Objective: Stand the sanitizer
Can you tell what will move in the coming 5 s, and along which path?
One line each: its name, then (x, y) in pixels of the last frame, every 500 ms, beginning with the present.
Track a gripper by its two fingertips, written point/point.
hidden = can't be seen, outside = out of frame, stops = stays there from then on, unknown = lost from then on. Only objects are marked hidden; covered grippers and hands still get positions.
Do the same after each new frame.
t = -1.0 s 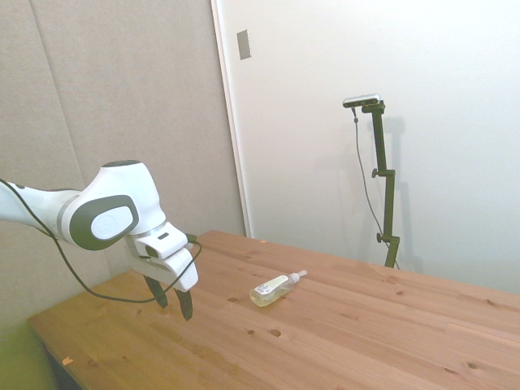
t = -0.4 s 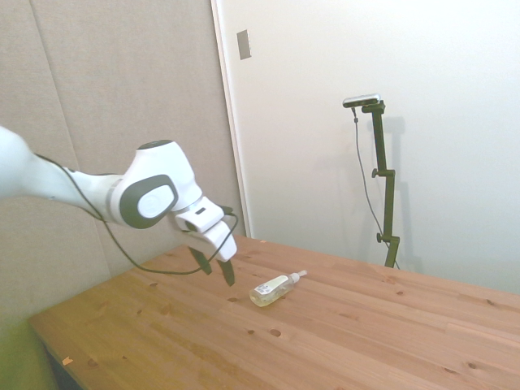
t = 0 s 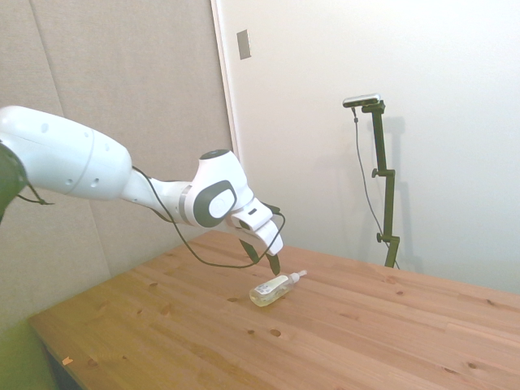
clear sanitizer pump bottle: (275, 289) (275, 289) (275, 289) (275, 289) (275, 289) (275, 287) (272, 279) (267, 270) (263, 261) stops
gripper: (275, 271)/(257, 260) (299, 266)/(283, 256) (306, 277)/(291, 267) (309, 282)/(295, 272) (307, 281)/(299, 275) (304, 278)/(302, 277) (291, 239)/(289, 238) (272, 229)/(271, 228) (266, 232)/(265, 230) (266, 233)/(264, 232) (266, 242)/(261, 237)

